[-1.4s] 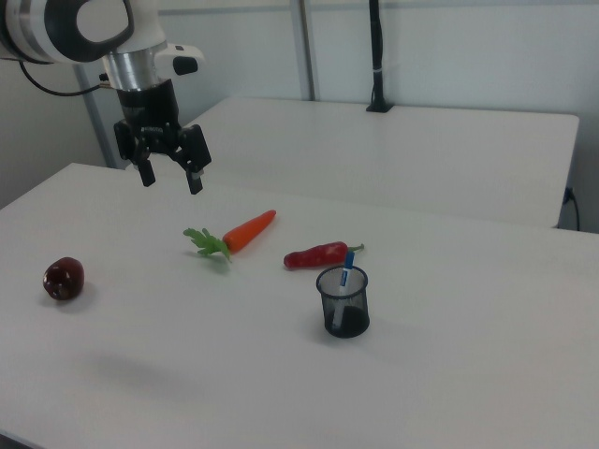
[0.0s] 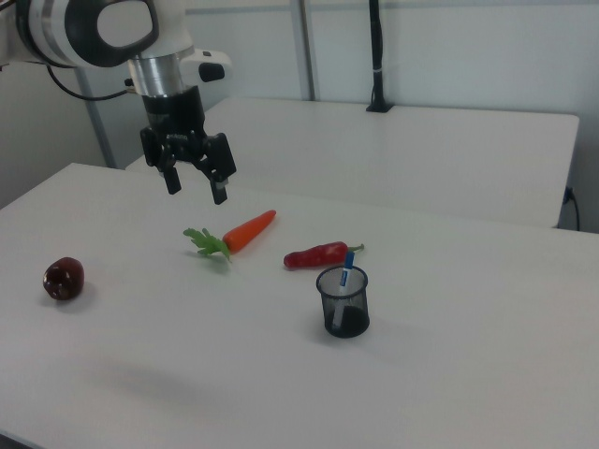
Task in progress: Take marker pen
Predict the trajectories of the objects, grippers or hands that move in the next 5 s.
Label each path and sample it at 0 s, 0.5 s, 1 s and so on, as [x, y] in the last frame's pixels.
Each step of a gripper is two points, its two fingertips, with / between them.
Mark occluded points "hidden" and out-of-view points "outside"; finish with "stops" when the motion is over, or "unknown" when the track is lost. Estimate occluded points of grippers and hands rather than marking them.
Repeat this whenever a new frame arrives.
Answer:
blue and white marker pen: [343, 290] [343, 290] [343, 290] [343, 290] [343, 290] [343, 290] [344, 291] [345, 287] [349, 270] [297, 261] [245, 253]
gripper: [221, 201]/[178, 193] [262, 207]/[219, 198] [315, 211]/[272, 203] [362, 236]/[321, 228] [373, 256]/[333, 248] [366, 259]/[336, 253] [360, 261]/[347, 259] [358, 259]/[350, 258] [361, 239]/[353, 237] [358, 195]/[350, 194] [302, 197]/[295, 196]

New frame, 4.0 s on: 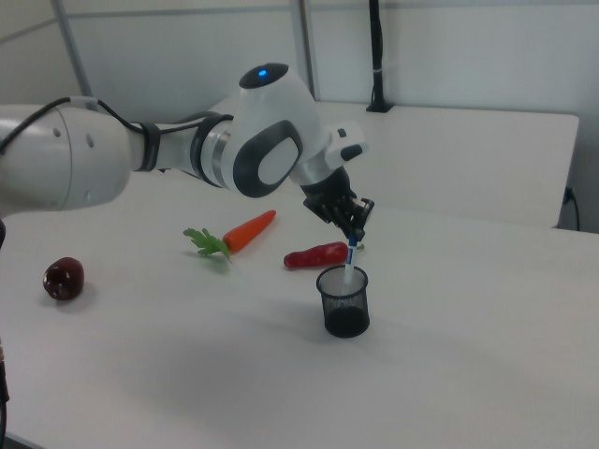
blue and white marker pen: [349, 269] [297, 261] [244, 253] [202, 253] [187, 275] [172, 298] [173, 304] [176, 308] stops
gripper: [361, 238]/[353, 237] [358, 195]/[350, 194] [301, 197]/[293, 196] [200, 222]/[193, 221] [164, 245]/[157, 245] [185, 271]/[178, 270] [192, 277]/[180, 275] [205, 270]/[171, 266] [198, 232]/[162, 229] [191, 204]/[152, 199] [195, 194]/[153, 190]

